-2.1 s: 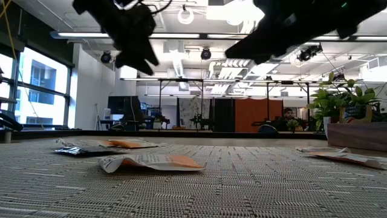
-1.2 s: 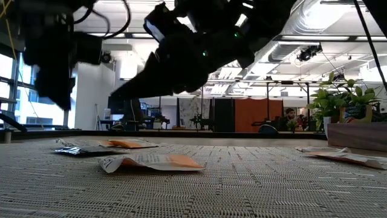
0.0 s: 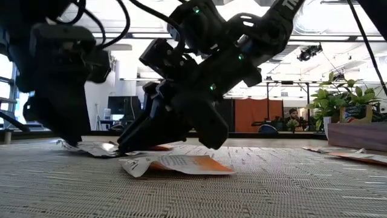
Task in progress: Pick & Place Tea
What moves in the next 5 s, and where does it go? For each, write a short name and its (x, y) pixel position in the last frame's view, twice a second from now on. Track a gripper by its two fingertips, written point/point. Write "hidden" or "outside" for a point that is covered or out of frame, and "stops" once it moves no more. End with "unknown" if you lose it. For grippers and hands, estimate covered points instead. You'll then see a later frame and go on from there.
black foil tea packet: (109, 150) (110, 150) (112, 150) (114, 146) (137, 113) (166, 42) (162, 28) (188, 37) (200, 39) (203, 39) (206, 41)
orange and white tea packet: (333, 150) (333, 150) (331, 150) (329, 150) (324, 150) stops
orange and white tea packet: (364, 158) (364, 158) (362, 158) (360, 158) (354, 157) stops
robot's left gripper: (80, 144)/(88, 133) (83, 138)/(92, 127) (91, 153)/(106, 141) (100, 150)/(109, 141) (122, 112)/(123, 110) (161, 47)/(161, 47) (160, 32)/(161, 32) (191, 34)/(192, 34) (198, 43)/(198, 42) (196, 44)/(196, 44) (201, 33)/(201, 33)
robot's right gripper: (125, 146)/(123, 141) (146, 150)/(141, 144) (147, 152)/(143, 147) (147, 152)/(143, 146) (175, 80)/(173, 76) (207, 53)/(210, 55) (218, 6)/(219, 10) (220, 39)/(220, 46) (212, 31)/(212, 38) (212, 25)/(212, 31) (212, 32)/(212, 37)

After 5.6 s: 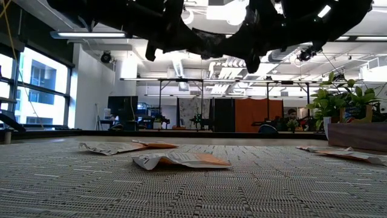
black foil tea packet: (209, 44) (271, 64) (333, 84) (382, 100) hidden hidden hidden hidden hidden hidden hidden
orange and white tea packet: (324, 150) (324, 150) (324, 150) (324, 150) (324, 150) (324, 150) (324, 150) (323, 149) (319, 148) (306, 132) (245, 87)
robot's left gripper: (200, 45)/(202, 43) (191, 67)/(198, 61) (189, 68)/(196, 62) (186, 72)/(194, 67) (186, 73)/(194, 68) (186, 73)/(194, 68) (187, 73)/(194, 68) (187, 73)/(194, 68) (187, 73)/(194, 68) (187, 73)/(195, 67) (204, 63)/(209, 47)
robot's right gripper: (214, 48)/(214, 48) (255, 60)/(255, 60) outside outside outside (359, 73)/(364, 76) (330, 108)/(326, 111) (330, 149)/(325, 147) (323, 154)/(318, 152) (318, 138)/(318, 138) (242, 87)/(242, 86)

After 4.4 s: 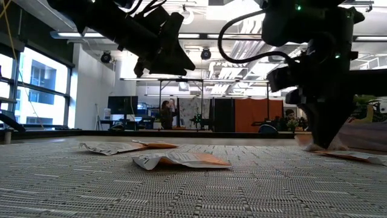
orange and white tea packet: (320, 144) (249, 87) (229, 88) (224, 91) (222, 94) (217, 88) (215, 88) (214, 86) (213, 61) (212, 35) (215, 15)
robot's left gripper: (187, 73)/(194, 68) (203, 64)/(209, 49) (196, 82)/(204, 68) (207, 81)/(214, 67) (207, 82)/(214, 69) (205, 84)/(212, 72) (208, 79)/(208, 78) (203, 81)/(203, 81) (195, 22)/(195, 22) (180, 18)/(180, 18) (202, 11)/(202, 11)
robot's right gripper: (323, 151)/(323, 150) (256, 90)/(256, 90) (234, 92)/(234, 92) (230, 96)/(229, 96) (227, 95)/(227, 94) (221, 89)/(221, 89) (222, 90)/(220, 88) (232, 87)/(230, 82) (281, 59)/(283, 57) (284, 64)/(285, 66) (245, 39)/(245, 44)

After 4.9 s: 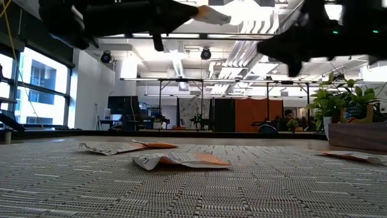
orange and white tea packet: (210, 15) (218, 13) (215, 19) (213, 22) (214, 21) (218, 31) (299, 58) hidden hidden hidden hidden
robot's left gripper: (198, 10)/(198, 10) (207, 11)/(207, 11) (204, 20)/(204, 20) (201, 20)/(201, 20) (202, 17)/(202, 17) (205, 19)/(206, 17) (198, 62)/(206, 54) stops
robot's right gripper: (257, 45)/(257, 48) (225, 20)/(225, 31) (226, 10)/(225, 22) (225, 15)/(226, 26) (226, 20)/(226, 20) (228, 37)/(228, 37) (277, 33)/(277, 34) outside outside outside outside

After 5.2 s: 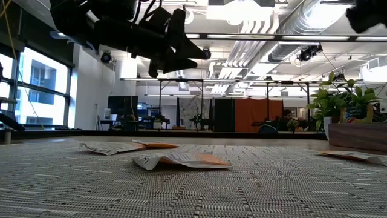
orange and white tea packet: (155, 145) (155, 145) (155, 145) (155, 145) (155, 143) (157, 143) (175, 119) (191, 96) (200, 94) (239, 94) (278, 93)
robot's left gripper: (198, 64)/(206, 56) (205, 60)/(211, 49) (149, 93)/(157, 85) (126, 134)/(134, 129) (137, 147)/(145, 143) (147, 143)/(149, 142) (169, 116)/(169, 116) (190, 87)/(190, 87) (188, 88)/(188, 88) (188, 95)/(188, 93) (182, 101)/(185, 98)
robot's right gripper: outside (318, 69)/(312, 79) (213, 100)/(215, 102) (177, 139)/(179, 138) (173, 151)/(176, 149) (174, 153)/(177, 151) (178, 86)/(179, 90) (198, 76)/(198, 83) (201, 83)/(201, 85) (209, 95)/(209, 95) (282, 82)/(282, 82)

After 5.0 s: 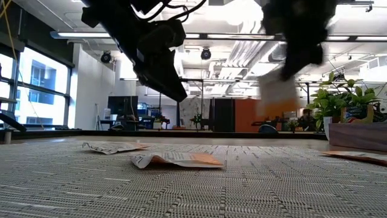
orange and white tea packet: (359, 157) (359, 157) (359, 157) (359, 157) (359, 157) (359, 157) (352, 157) (303, 125) (246, 93) (227, 85) (218, 84)
robot's left gripper: (182, 101)/(185, 98) (182, 100)/(186, 98) (182, 100)/(186, 98) (182, 100)/(187, 97) (182, 100)/(187, 97) (182, 101)/(187, 97) (185, 98)/(190, 94) (193, 91)/(199, 85) (197, 89)/(204, 76) (200, 85)/(207, 72) (200, 87)/(207, 74)
robot's right gripper: (282, 82)/(282, 82) outside outside outside (343, 45)/(340, 54) outside/(371, 110) outside/(374, 176) (348, 143)/(344, 141) (261, 92)/(260, 91) (236, 83)/(236, 83) (236, 86)/(236, 86)

